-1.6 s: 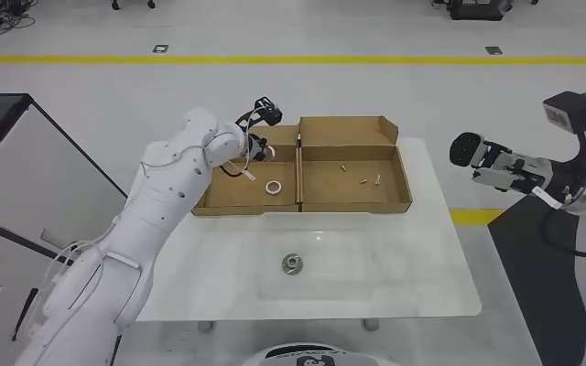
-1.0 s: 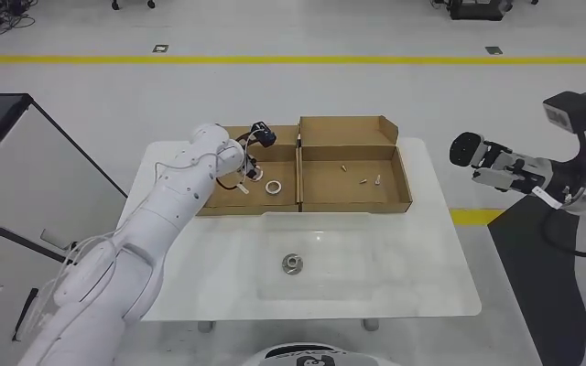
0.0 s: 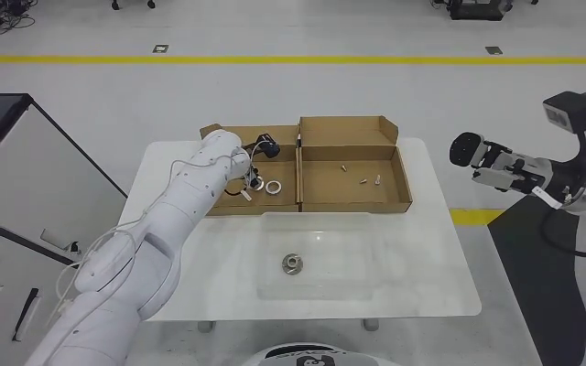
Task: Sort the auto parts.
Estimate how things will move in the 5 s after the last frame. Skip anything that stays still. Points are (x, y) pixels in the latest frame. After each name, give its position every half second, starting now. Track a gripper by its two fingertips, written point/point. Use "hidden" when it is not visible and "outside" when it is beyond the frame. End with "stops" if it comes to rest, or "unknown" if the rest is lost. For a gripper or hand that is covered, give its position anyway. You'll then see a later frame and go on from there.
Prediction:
robot's left gripper: (251, 177)/(253, 180) (245, 166)/(259, 184) (253, 137)/(277, 174) (266, 146)/(287, 193) (283, 186)/(298, 241) (282, 210)/(294, 266) (282, 221)/(293, 277) (284, 218)/(293, 272) (287, 233)/(290, 271) (286, 240)/(287, 273) (290, 247)/(290, 275)

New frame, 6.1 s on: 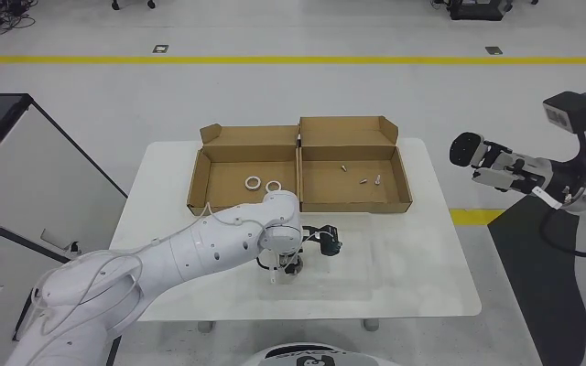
round metal flange: (292, 264) (292, 264) (293, 264) (293, 264) (293, 264) (295, 262) (305, 259) (312, 256) (316, 228) (302, 209) (284, 193)
robot's left gripper: (291, 250)/(292, 275) (290, 251)/(291, 274) (289, 255)/(290, 270) (290, 249)/(291, 273) (291, 253)/(292, 275) (292, 260)/(292, 264) (303, 254)/(303, 259) (306, 253)/(306, 258) (312, 226)/(314, 230) (321, 203)/(320, 207) (313, 197)/(307, 204)

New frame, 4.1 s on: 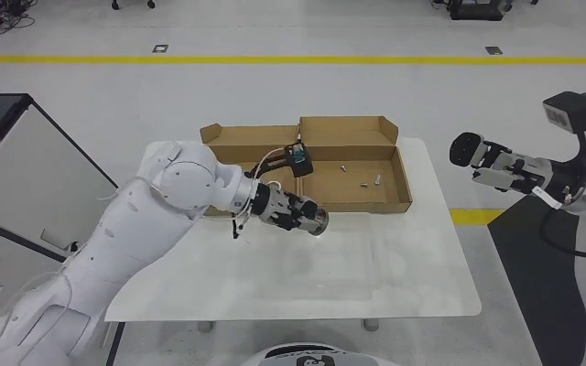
round metal flange: (317, 221) (298, 206) (280, 190) (262, 175) (216, 159) (123, 121) (243, 155) (99, 110) (251, 156) (173, 138) (177, 134)
robot's left gripper: (314, 220)/(316, 223) (321, 202)/(319, 207) (303, 193)/(294, 201) (271, 171)/(260, 179) (231, 157)/(217, 165) (147, 123)/(128, 130) (253, 153)/(241, 159) (125, 114)/(106, 119) (259, 155)/(248, 162) (190, 140)/(174, 146) (193, 135)/(177, 141)

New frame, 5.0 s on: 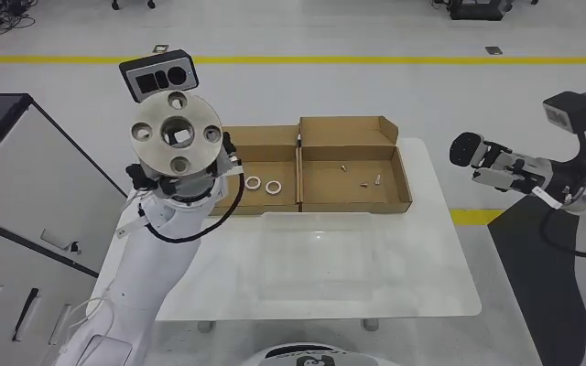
round metal flange: (177, 134) (280, 124) (312, 165) (282, 167) (252, 170) (231, 174) (224, 180) (221, 186) stops
robot's left gripper: (193, 135)/(177, 141) (284, 126)/(278, 129) (309, 165)/(310, 166) (280, 166)/(283, 168) (238, 160)/(241, 162) (226, 176)/(229, 177) (219, 180)/(222, 182) (218, 184)/(221, 185) (213, 184)/(227, 191) (212, 162)/(250, 177) (254, 152)/(290, 172)

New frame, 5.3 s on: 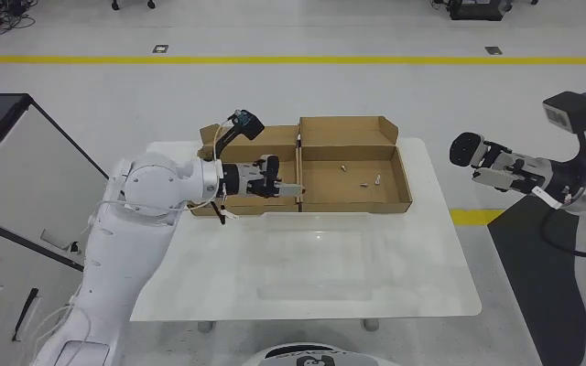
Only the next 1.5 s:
robot's left gripper: (275, 167)/(303, 192) (275, 183)/(293, 216) stops

